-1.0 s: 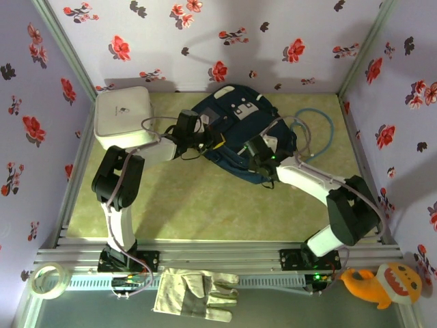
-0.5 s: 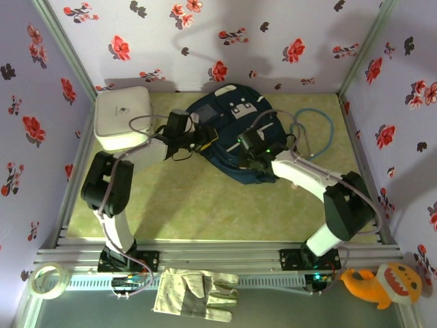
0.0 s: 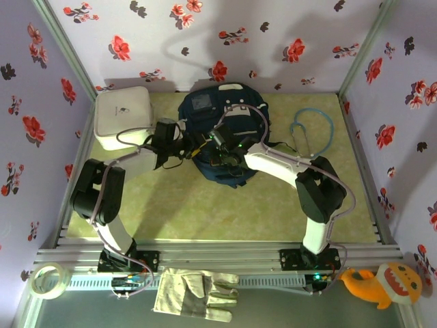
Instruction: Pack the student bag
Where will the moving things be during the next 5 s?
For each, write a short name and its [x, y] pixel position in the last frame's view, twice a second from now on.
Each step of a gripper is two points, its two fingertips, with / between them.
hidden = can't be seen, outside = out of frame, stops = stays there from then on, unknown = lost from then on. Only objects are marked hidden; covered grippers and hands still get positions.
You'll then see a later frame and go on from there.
navy blue backpack: [224, 133] [221, 133] [219, 133] stops
robot's left gripper: [200, 148]/[206, 141] [201, 147]/[202, 146] [197, 145]/[200, 144] [173, 142]/[184, 134] [183, 149]/[189, 140] [187, 149]/[190, 144] [189, 147]/[189, 146] [191, 146]/[191, 146] stops
robot's right gripper: [217, 156]/[217, 156] [224, 157]/[224, 157] [244, 155]/[244, 155] [213, 153]/[213, 153] [208, 154]/[208, 154] [209, 157]/[209, 157] [227, 156]/[227, 156] [235, 154]/[235, 154] [238, 152]/[241, 151] [241, 149]/[243, 149] [247, 140]/[250, 140]

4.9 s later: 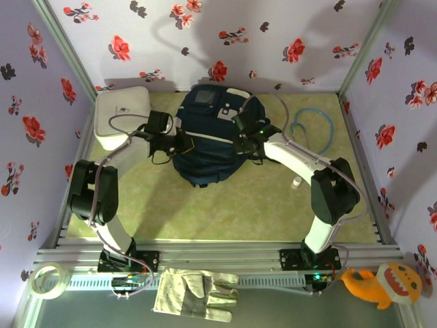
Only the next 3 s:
robot's left gripper: [193, 147]/[193, 146] [192, 149]/[199, 145] [135, 145]/[159, 136] [101, 165]/[125, 155] [117, 159]/[141, 156] [119, 155]/[142, 153] [118, 152]/[142, 150]
robot's right gripper: [243, 144]/[246, 144] [250, 137]/[263, 138] [294, 129]/[321, 138] [316, 154]/[339, 167] [296, 154]/[320, 160] [294, 152]/[318, 156] [298, 148]/[321, 154]

